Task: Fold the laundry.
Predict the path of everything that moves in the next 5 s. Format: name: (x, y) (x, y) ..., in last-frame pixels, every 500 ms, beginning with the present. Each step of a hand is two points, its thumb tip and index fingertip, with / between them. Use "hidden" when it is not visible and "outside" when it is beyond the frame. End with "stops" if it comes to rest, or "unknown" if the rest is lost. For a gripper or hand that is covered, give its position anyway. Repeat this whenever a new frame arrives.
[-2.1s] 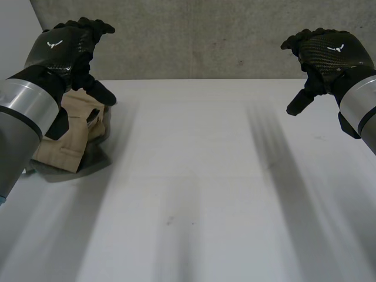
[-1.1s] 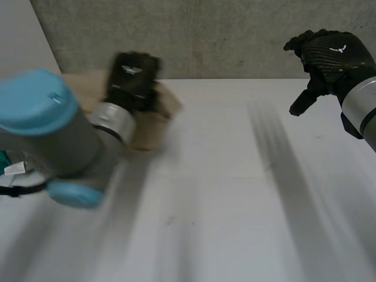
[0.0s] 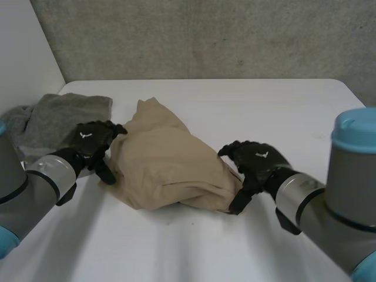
khaki shorts: (172, 163) (173, 154) (180, 136) (196, 76) (207, 104) (216, 184) (213, 200) (213, 199) (214, 197) (216, 195) (219, 189)
left robot hand: (112, 182)/(126, 132) (120, 150)/(128, 124) (125, 104)/(133, 86) (129, 47)/(135, 31) (134, 121)/(145, 99) (131, 230)/(154, 198) (140, 182)/(159, 148) (154, 188)/(168, 163) (145, 209)/(162, 178) (135, 230)/(155, 194) (143, 221)/(160, 188)
right robot hand: (233, 211)/(219, 154) (240, 177)/(228, 145) (249, 121)/(235, 98) (259, 52)/(249, 31) (275, 120)/(259, 98) (303, 242)/(270, 213) (309, 245)/(274, 214) (307, 240)/(273, 208) (306, 238)/(275, 205) (306, 235)/(276, 201) (305, 221)/(277, 188)

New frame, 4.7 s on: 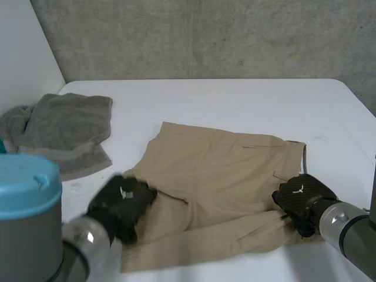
khaki shorts: (216, 194) (221, 186) (220, 189) (229, 166) (232, 154) (231, 153) (244, 154) (246, 157) (235, 161) (232, 163) (231, 164)
left robot hand: (132, 239)/(153, 200) (151, 209)/(164, 180) (149, 224)/(167, 187) (165, 154)/(178, 122) (174, 121)/(186, 82) (170, 141)/(183, 91) (164, 158)/(178, 102) (168, 144)/(182, 85) (176, 118)/(190, 57) (211, 159)/(225, 110) (202, 170)/(220, 120)
right robot hand: (305, 234)/(276, 200) (305, 213)/(277, 180) (304, 220)/(277, 188) (296, 170)/(277, 142) (292, 130)/(282, 94) (297, 161)/(288, 120) (329, 172)/(319, 142) (312, 154)/(301, 120) (253, 143)/(239, 93) (269, 158)/(256, 114) (268, 178)/(258, 136)

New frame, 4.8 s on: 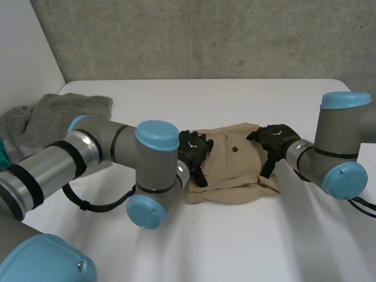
khaki shorts: (231, 164) (231, 164) (275, 148) (318, 132) (345, 124) (347, 127) stops
gray towel: (60, 135) (60, 135) (60, 135) (60, 135) (60, 135) (60, 135) (60, 135) (60, 135) (61, 133) (76, 133) (194, 167)
left robot hand: (204, 185)/(211, 143) (200, 146)/(233, 86) (200, 149)/(234, 88) (199, 151)/(234, 89) (199, 153)/(233, 90) (156, 135)/(179, 77) (74, 121)/(85, 80) (59, 136)/(72, 105) (69, 128)/(81, 92) (75, 127)/(85, 102) (209, 177)/(230, 120)
right robot hand: (264, 176)/(248, 138) (275, 183)/(273, 134) outside outside outside outside (286, 141)/(267, 95) (267, 184)/(243, 137) (277, 180)/(254, 133) (280, 179)/(257, 132) (290, 176)/(269, 128)

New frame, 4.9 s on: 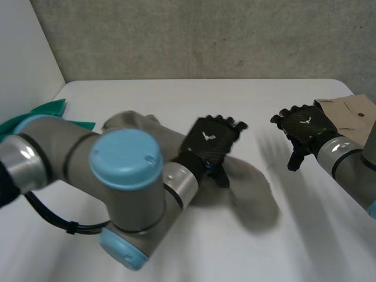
gray towel: (193, 165) (201, 174) (201, 175) (210, 165) (214, 172) (215, 179) (215, 177) (209, 165) (209, 116) (220, 89) (226, 155)
left robot hand: (226, 186)/(246, 126) (145, 142)/(167, 96) (141, 135)/(154, 111) (141, 134)/(154, 107) (130, 153)/(146, 118) (128, 172)/(141, 139) (136, 173)/(143, 154) (117, 146)/(126, 128) (103, 127)/(113, 109) outside (138, 154)/(152, 123)
right robot hand: (292, 169)/(272, 120) (282, 206)/(255, 157) (266, 221)/(248, 187) (288, 165)/(268, 135) (289, 164)/(271, 124) (274, 197)/(257, 155) (259, 219)/(242, 189) (286, 170)/(267, 147) (310, 84)/(292, 70) (310, 61)/(289, 51) (296, 183)/(271, 156)

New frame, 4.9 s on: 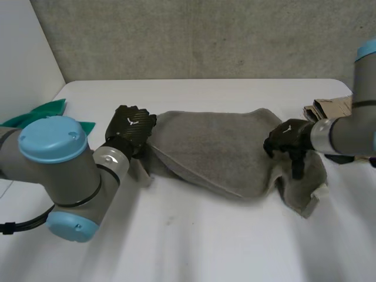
gray towel: (226, 155) (224, 155) (223, 155) (221, 154) (219, 153) (220, 156) (221, 158) (218, 104) (211, 69) (206, 141) (208, 147)
left robot hand: (139, 154)/(153, 122) (135, 156)/(148, 125) (134, 159)/(146, 127) (131, 164)/(143, 133) (128, 173)/(139, 143) (125, 185)/(135, 155) (124, 154)/(135, 127) (109, 85)/(119, 66) (101, 74)/(111, 56) (109, 168)/(120, 137) (89, 190)/(105, 158)
right robot hand: (297, 177)/(269, 153) (293, 208)/(279, 171) (276, 205)/(269, 164) (283, 189)/(276, 158) (307, 183)/(298, 162) (314, 181)/(299, 157) (323, 155)/(304, 132) (328, 139)/(307, 118) outside (309, 185)/(291, 159) (327, 200)/(304, 175)

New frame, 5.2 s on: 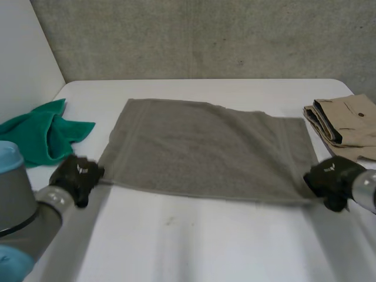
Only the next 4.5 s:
gray towel: (209, 152) (221, 170) (222, 170) (223, 170) (222, 170) (223, 176) (222, 169) (221, 152) (227, 156) (254, 161)
left robot hand: (83, 204)/(102, 173) (86, 198)/(113, 151) (99, 198)/(122, 157) (108, 186)/(124, 150) (103, 183)/(119, 154) (85, 198)/(107, 167) (90, 177)/(110, 148) (119, 134)/(129, 102) (119, 144)/(132, 97) (114, 152)/(127, 102)
right robot hand: (334, 207)/(308, 182) (358, 217)/(324, 189) (350, 209)/(322, 182) (346, 213)/(319, 185) (344, 211)/(319, 183) (350, 207)/(322, 181) (339, 178)/(315, 154) (318, 144)/(303, 114) (324, 159)/(309, 115) outside

